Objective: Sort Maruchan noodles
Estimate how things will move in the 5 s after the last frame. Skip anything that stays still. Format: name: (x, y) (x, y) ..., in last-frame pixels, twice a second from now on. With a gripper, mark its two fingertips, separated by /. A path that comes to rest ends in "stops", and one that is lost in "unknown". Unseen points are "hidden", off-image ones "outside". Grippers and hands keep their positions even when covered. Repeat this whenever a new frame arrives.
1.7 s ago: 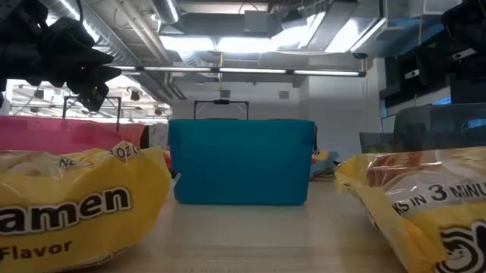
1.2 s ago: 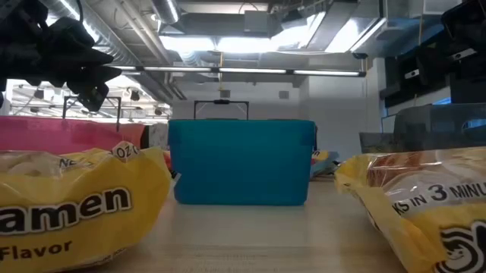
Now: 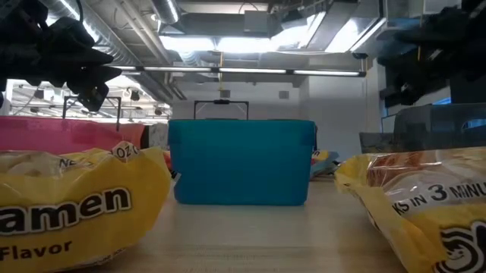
blue and yellow ramen packet: hidden hidden hidden hidden hidden hidden hidden (374, 165) (374, 165) (361, 154) (318, 121)
robot's left gripper: (119, 71)/(112, 60) (119, 71)/(112, 60) (131, 40)/(125, 30) (135, 46)/(133, 36) (135, 46)/(133, 36) (135, 46)/(134, 37) (137, 57)/(136, 49) (137, 58)/(136, 49) (137, 58)/(136, 49) (137, 62)/(136, 54) (137, 63)/(137, 55)
robot's right gripper: (393, 38)/(378, 61) (376, 53)/(369, 72) (372, 38)/(370, 58) (366, 36)/(376, 45) (372, 99)/(387, 99) (371, 133)/(384, 132) (371, 151)/(383, 150) (372, 160)/(384, 160) (374, 160)/(374, 160) (363, 153)/(363, 153) (319, 109)/(319, 109)

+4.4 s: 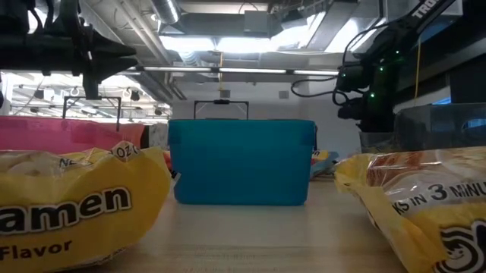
blue and yellow ramen packet: (369, 161) (327, 129) (281, 91) (259, 90) (253, 105) (246, 121) (234, 135) stops
robot's right gripper: (368, 157)/(369, 157) (326, 118)/(326, 118) (289, 73)/(289, 73) (262, 73)/(262, 73) (256, 71)/(256, 71) (254, 80)/(255, 83) (268, 102)/(269, 104) (293, 120)/(297, 119) (302, 136)/(318, 137) (298, 147)/(315, 150) (299, 161)/(316, 163)

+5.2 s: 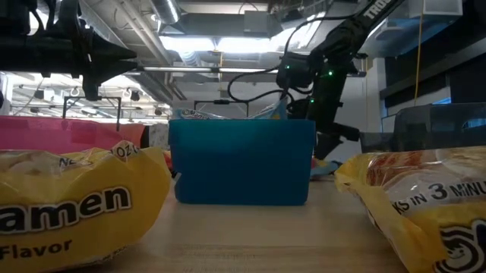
blue and yellow ramen packet: (306, 168) (307, 168) (304, 159) (291, 124) (276, 81) (274, 82) (277, 93) (279, 102) (278, 102) (291, 103) (292, 108)
robot's right gripper: (298, 166)/(314, 168) (304, 166)/(305, 166) (304, 157)/(305, 157) (297, 111)/(297, 111) (277, 58)/(277, 58) (268, 57)/(268, 57) (264, 72)/(264, 72) (272, 79)/(272, 79) (269, 73)/(273, 81) (259, 48)/(264, 66) (291, 18)/(294, 45)

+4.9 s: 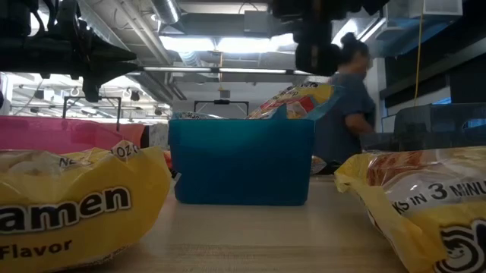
teal plastic bin: (242, 162) (242, 162) (248, 162) (257, 162) (257, 162) (257, 162) (256, 162) (249, 162) stops
blue and yellow ramen packet: (292, 108) (292, 108) (276, 111) (273, 113) (272, 113) (271, 113) (272, 114) (269, 118) (265, 115) (263, 112) (261, 111)
robot's right gripper: (273, 4)/(275, 31) (341, 84)/(347, 101) (304, 97)/(316, 109) (318, 106)/(331, 116) (308, 100)/(320, 112) (289, 93)/(308, 111) (282, 90)/(297, 111) (280, 111)/(295, 129) (281, 115)/(289, 124) (276, 96)/(282, 107) (279, 98)/(284, 106)

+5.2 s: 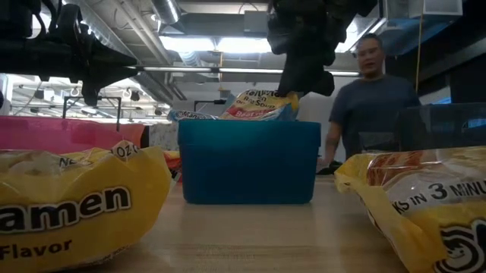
robot's left gripper: (137, 70)/(137, 62) (137, 70)/(137, 62) (137, 70)/(137, 62) (137, 70)/(137, 62) (137, 70)/(137, 62) (137, 70)/(137, 62) (137, 70)/(137, 62) (137, 70)/(137, 62) (137, 70)/(137, 62) (136, 84)/(137, 75) (125, 41)/(127, 36)
robot's right gripper: (279, 96)/(283, 105) (282, 101)/(282, 101) (274, 95)/(277, 102) (263, 86)/(268, 101) (251, 96)/(256, 112) (254, 98)/(256, 109) (249, 93)/(251, 102) (226, 60)/(233, 83) (301, 109)/(313, 108) (348, 126)/(358, 120) (344, 111)/(359, 111)

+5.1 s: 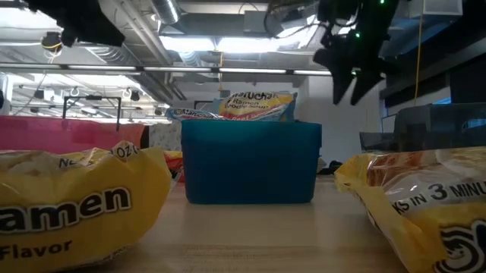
robot's right gripper: (336, 104)/(351, 104) (310, 85)/(324, 85) (311, 105)/(325, 109) (305, 138)/(319, 144) (306, 151)/(321, 155) (305, 158)/(320, 163) (306, 159)/(309, 161) (296, 144)/(296, 145) (289, 90)/(289, 90) (301, 98)/(302, 98) (316, 127)/(332, 131)

